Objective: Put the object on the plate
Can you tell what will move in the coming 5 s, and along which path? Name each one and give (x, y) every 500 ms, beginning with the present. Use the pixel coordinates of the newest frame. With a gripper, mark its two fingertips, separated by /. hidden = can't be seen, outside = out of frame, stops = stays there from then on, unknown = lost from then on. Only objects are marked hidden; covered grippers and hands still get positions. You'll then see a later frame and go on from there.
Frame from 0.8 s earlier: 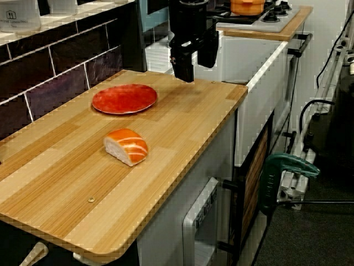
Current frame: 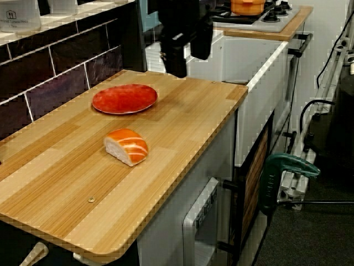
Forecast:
salmon sushi toy: (126, 147) (126, 147) (127, 146) (127, 146) (128, 145) (133, 141) (140, 135) (164, 80) (149, 77) (132, 83) (130, 96)
black robot gripper: (178, 76)/(200, 59) (148, 90)/(172, 71) (135, 108)/(160, 88) (127, 126)/(153, 107) (119, 145)/(147, 126) (122, 150)/(147, 132) (131, 147)/(153, 131) (155, 91)/(176, 79) (141, 86)/(161, 75) (123, 93)/(144, 81) (114, 97)/(139, 84)

